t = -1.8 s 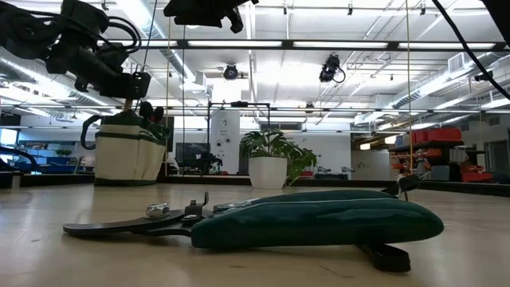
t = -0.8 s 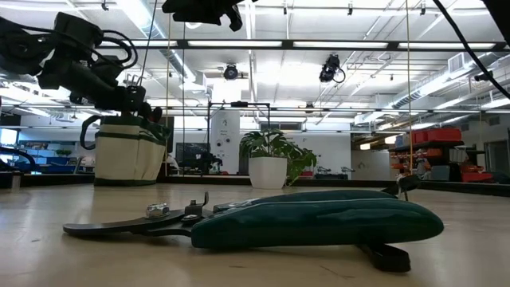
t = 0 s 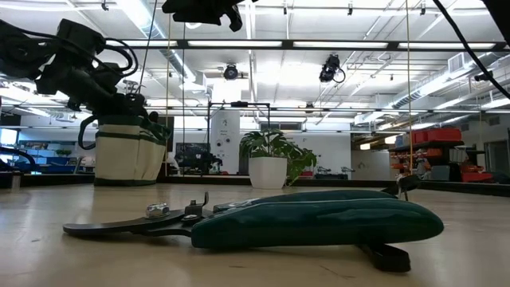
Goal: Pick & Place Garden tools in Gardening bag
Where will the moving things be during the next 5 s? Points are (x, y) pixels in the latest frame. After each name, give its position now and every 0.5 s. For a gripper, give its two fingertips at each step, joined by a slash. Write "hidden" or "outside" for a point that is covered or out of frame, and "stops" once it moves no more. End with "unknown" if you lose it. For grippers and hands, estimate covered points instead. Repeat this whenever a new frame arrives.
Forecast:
robot's left gripper: (128, 115)/(134, 116) (126, 112)/(140, 113) (128, 107)/(142, 107) (128, 108)/(140, 109) (132, 101)/(142, 100) (131, 99)/(142, 100) (125, 105)/(136, 107) (122, 110)/(130, 112) (126, 108)/(131, 108) (149, 90)/(152, 90) (146, 116)/(150, 116)

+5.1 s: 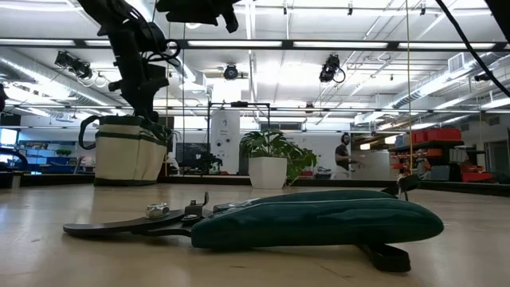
wooden-handled garden trowel: (139, 120) (139, 120) (139, 120) (139, 117) (134, 111) (129, 112) (130, 120) (133, 128) stops
robot's left gripper: (145, 115)/(151, 116) (144, 119)/(152, 120) (140, 126)/(143, 127) (140, 119)/(143, 120) (126, 106)/(129, 106) (110, 106)/(114, 106) (114, 122)/(119, 123) (121, 125)/(128, 125) (121, 110)/(127, 110) (119, 107)/(126, 107) (120, 99)/(127, 98)

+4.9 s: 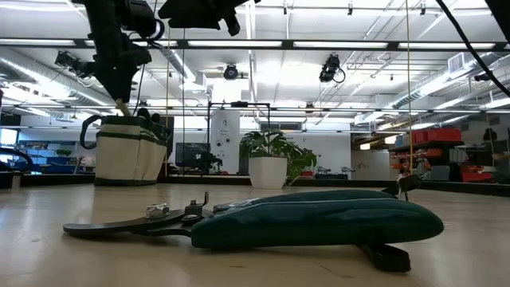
green-handled pruning shears: (263, 221) (263, 221) (263, 221) (263, 221) (263, 221) (263, 221) (263, 220) (264, 220) (264, 220) (261, 216) (239, 179)
robot's left gripper: (119, 102)/(126, 101) (122, 96)/(129, 95) (105, 127)/(111, 127) (119, 111)/(126, 109) (118, 90)/(123, 87) (124, 55)/(125, 48) (123, 47)/(123, 39) stops
robot's right gripper: (160, 16)/(169, 24) (159, 15)/(168, 23) (159, 14)/(168, 23) (160, 15)/(169, 24) (174, 47)/(182, 56) (198, 48)/(203, 62) (236, 39)/(240, 62) (272, 148)/(273, 156) (320, 216)/(314, 216) (319, 239)/(316, 234) (285, 214)/(285, 213)

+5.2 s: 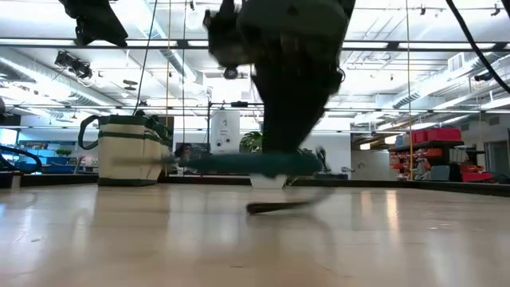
green-handled pruning shears: (229, 163) (219, 107) (208, 52) (199, 8) (197, 6) (195, 5) (194, 5) (193, 7) (189, 11) (174, 24) (159, 37)
robot's left gripper: (125, 46)/(125, 38) (127, 45)/(127, 37) (146, 14)/(143, 4) (161, 1)/outside outside outside (200, 4)/outside (201, 3)/outside (201, 6)/(201, 1) (188, 20)/(189, 17) (161, 43)/(163, 42)
robot's right gripper: (269, 182)/(270, 181) (238, 88)/(239, 88) (209, 29)/(211, 30) (201, 13)/(203, 13) (207, 15)/(209, 16) (204, 11)/(206, 12) (204, 12)/(206, 13) (205, 14)/(207, 15) (202, 17)/(207, 19) (198, 22)/(210, 28) (197, 20)/(207, 25)

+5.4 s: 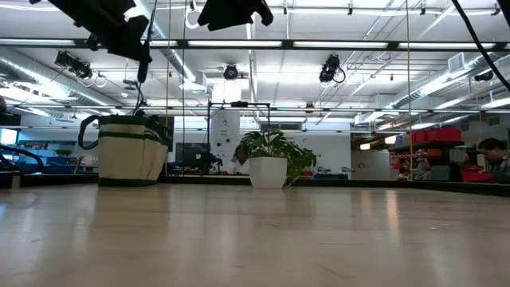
green-handled pruning shears: (147, 48) (142, 70) (141, 99) (140, 114) hidden hidden hidden hidden hidden hidden hidden
robot's left gripper: (147, 60)/(150, 60) (141, 79)/(144, 80) (141, 104)/(144, 105) (137, 124)/(140, 125) (128, 130)/(131, 130) (129, 131)/(133, 131) (131, 130)/(138, 130) (141, 125)/(145, 125) (142, 131)/(142, 131) (145, 122)/(147, 122) (142, 92)/(143, 91)
robot's right gripper: (199, 25)/(208, 29) (200, 26)/(209, 30) (201, 29)/(210, 33) (202, 32)/(211, 35) (203, 32)/(212, 36) (203, 32)/(212, 36) (203, 32)/(212, 36) (203, 32)/(212, 36) (203, 33)/(212, 36) (205, 36)/(214, 40) (189, 35)/(197, 43)

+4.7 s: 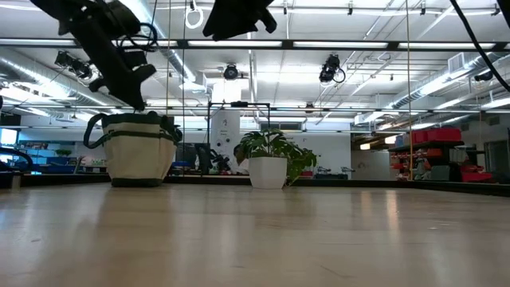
robot's left gripper: (142, 109)/(143, 108) (142, 84)/(143, 83) (142, 83)/(143, 83) (142, 84)/(142, 83) (132, 58)/(131, 57) (115, 36)/(114, 34) (91, 38)/(90, 35) outside outside outside outside
robot's right gripper: (204, 36)/(213, 40) (174, 30)/(182, 41) (125, 10)/(137, 32) outside/(102, 18) (100, 13)/(117, 39) (140, 65)/(152, 79) (219, 83)/(226, 87) (253, 81)/(259, 84) stops

